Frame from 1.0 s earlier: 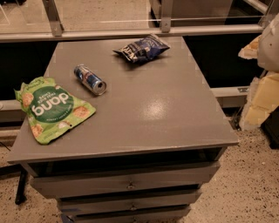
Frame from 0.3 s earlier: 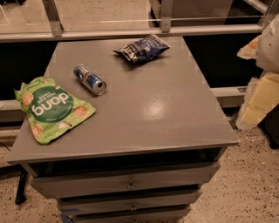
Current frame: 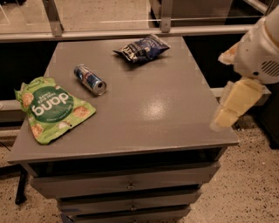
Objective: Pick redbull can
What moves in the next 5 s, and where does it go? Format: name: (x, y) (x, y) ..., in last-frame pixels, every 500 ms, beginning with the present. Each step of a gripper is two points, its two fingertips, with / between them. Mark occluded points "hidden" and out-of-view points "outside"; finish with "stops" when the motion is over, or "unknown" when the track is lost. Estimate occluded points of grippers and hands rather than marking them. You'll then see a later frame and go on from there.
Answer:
green rice chip bag: (52, 109) (52, 109) (52, 109) (52, 109) (52, 109) (52, 109) (52, 109) (52, 109) (51, 108) (55, 104) (62, 101)
robot gripper: (214, 128)/(219, 59) (159, 126)/(174, 61) (121, 116)/(145, 54) (117, 116)/(143, 54) (105, 122)/(133, 62) (91, 116)/(121, 65) (84, 110)/(114, 64) (79, 104)/(109, 61) (77, 101)/(107, 60) (81, 92)/(102, 63) (87, 82)/(98, 66)

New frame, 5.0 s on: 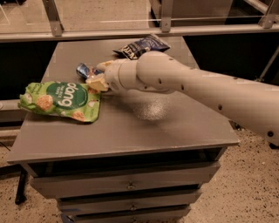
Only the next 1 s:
Red Bull can: (94, 77) (90, 72) (86, 66)
robot gripper: (87, 82)/(98, 66) (86, 77)/(96, 61) (85, 72)/(94, 57)

